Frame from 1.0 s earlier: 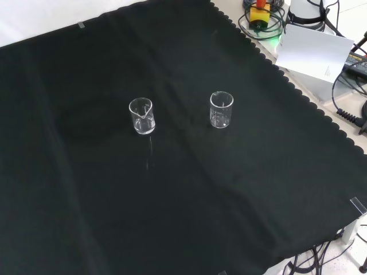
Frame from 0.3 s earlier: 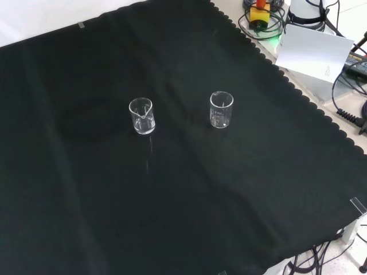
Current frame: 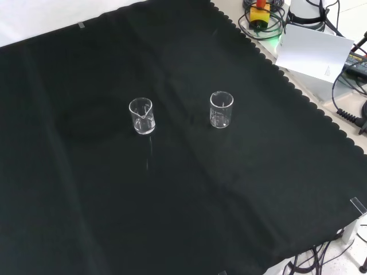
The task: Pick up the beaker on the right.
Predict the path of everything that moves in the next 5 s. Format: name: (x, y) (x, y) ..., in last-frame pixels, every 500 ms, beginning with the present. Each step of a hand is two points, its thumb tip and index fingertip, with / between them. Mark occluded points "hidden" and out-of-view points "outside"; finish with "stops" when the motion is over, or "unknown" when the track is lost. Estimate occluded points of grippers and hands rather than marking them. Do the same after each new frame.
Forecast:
white five-fingered robot hand: outside outside outside (157, 41)/(122, 35) (151, 56)/(114, 53) (151, 73)/(114, 73) (153, 89)/(117, 92) (155, 98)/(119, 104) (157, 103)/(120, 109) (159, 108)/(122, 115) (159, 110)/(123, 117)

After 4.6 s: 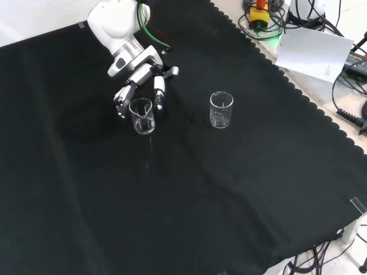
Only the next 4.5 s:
clear glass beaker: (142, 116) (143, 116) (143, 117) (144, 117) (144, 117) (143, 117) (143, 117) (141, 114) (137, 101) (139, 91)
white five-fingered robot hand: (159, 109)/(122, 116) (159, 111)/(123, 118) (160, 113)/(125, 120) (160, 115)/(126, 122) (160, 116)/(125, 123) (161, 117)/(125, 123) (159, 117)/(127, 123) (156, 116)/(128, 121) (152, 104)/(123, 106) (155, 95)/(124, 97)

